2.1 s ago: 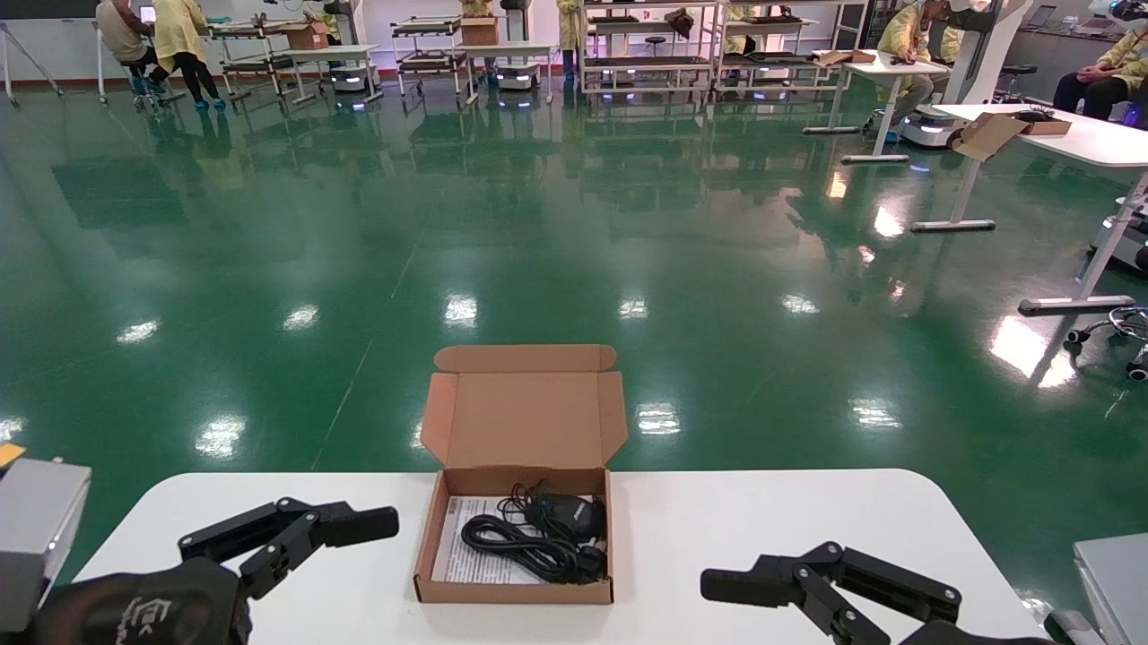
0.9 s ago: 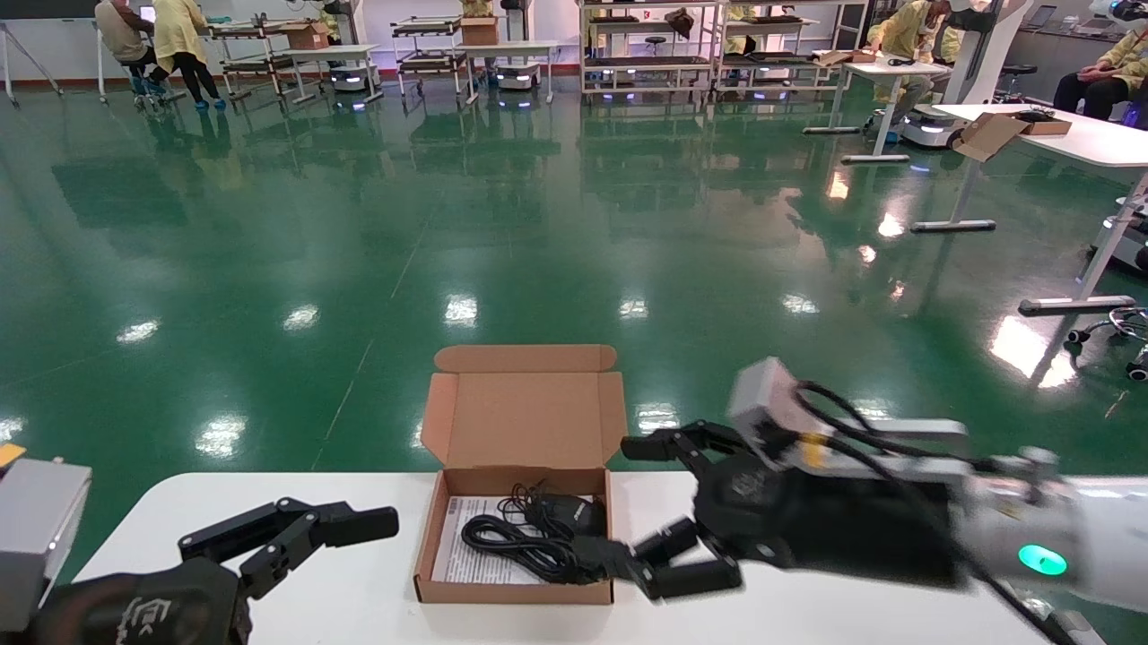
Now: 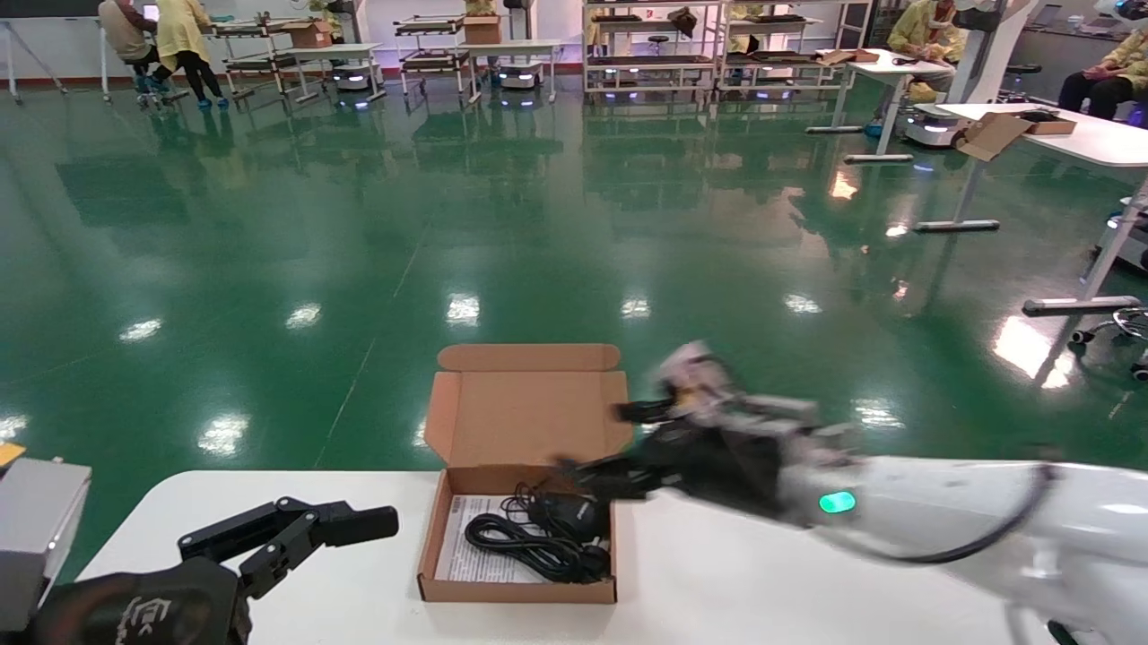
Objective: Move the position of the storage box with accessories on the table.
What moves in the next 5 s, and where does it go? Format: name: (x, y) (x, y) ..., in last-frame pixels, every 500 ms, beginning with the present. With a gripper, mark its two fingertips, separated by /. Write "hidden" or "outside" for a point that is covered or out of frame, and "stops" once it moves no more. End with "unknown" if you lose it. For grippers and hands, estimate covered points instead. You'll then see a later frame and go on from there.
open cardboard box with accessories: (520, 477) (520, 477) (520, 477) (520, 477) (520, 477) (520, 477) (521, 477) (522, 477) (526, 477) (532, 477) (565, 418)
robot's right gripper: (612, 449)/(659, 418) (666, 427)/(716, 425) (630, 453)/(683, 450) (608, 488)/(663, 485) (595, 521)/(651, 520) (590, 546)/(646, 544) (589, 551)/(642, 550) (602, 552)/(639, 552) (617, 553)/(632, 554) (631, 544)/(634, 545) (678, 468)/(681, 468)

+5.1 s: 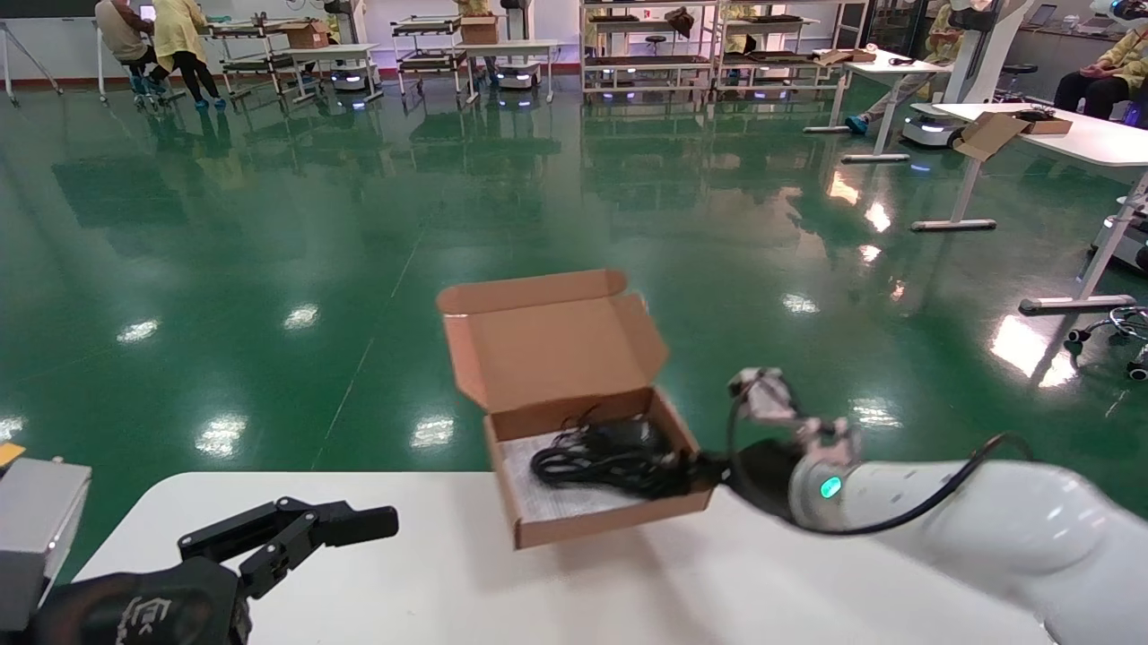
open cardboard box with accessories: (570, 408) (737, 306) (882, 401) (870, 448) (855, 463) (881, 471) (882, 470) (875, 463) (877, 479) stops
robot's right gripper: (691, 454)/(694, 454) (846, 374)/(850, 374) (994, 445)/(998, 445) (987, 503)/(990, 503) (985, 528)/(989, 528) (1010, 547)/(1014, 547) (1010, 543)/(1014, 542) (994, 532)/(999, 532) (997, 526)/(1016, 525) (991, 483)/(1039, 482) (957, 391)/(1021, 396)

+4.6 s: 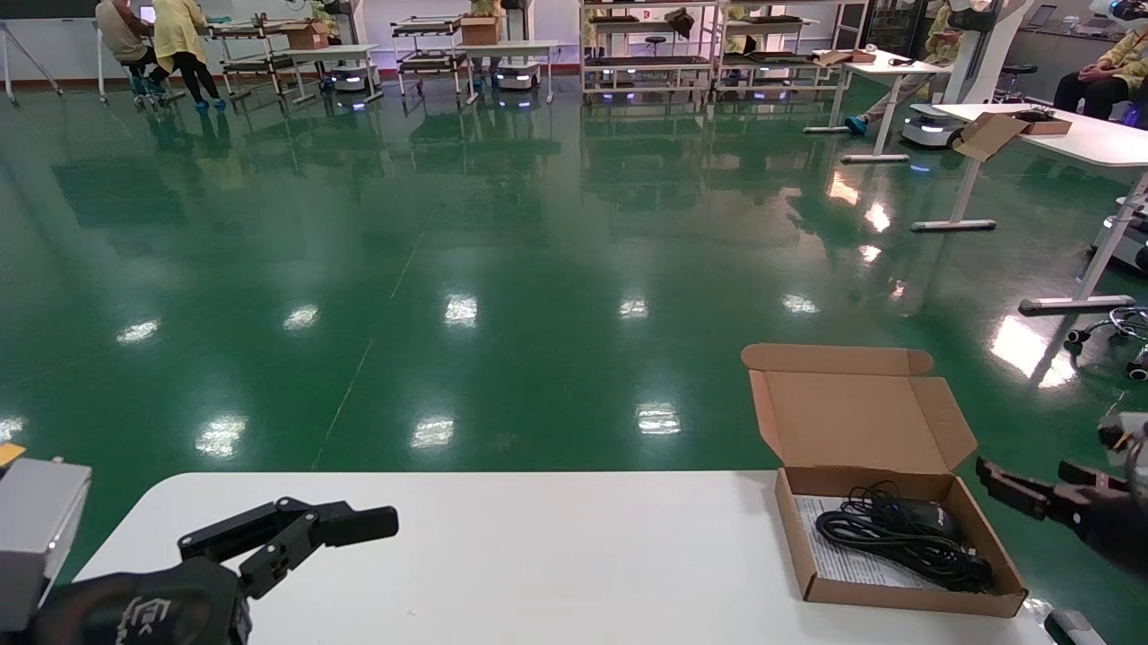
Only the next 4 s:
robot's right gripper: (984, 463)/(1041, 463) (941, 362)/(1003, 369) (914, 331)/(971, 340) (850, 335)/(899, 333) (787, 372)/(827, 347) (739, 493)/(767, 419) outside/(725, 601) outside outside

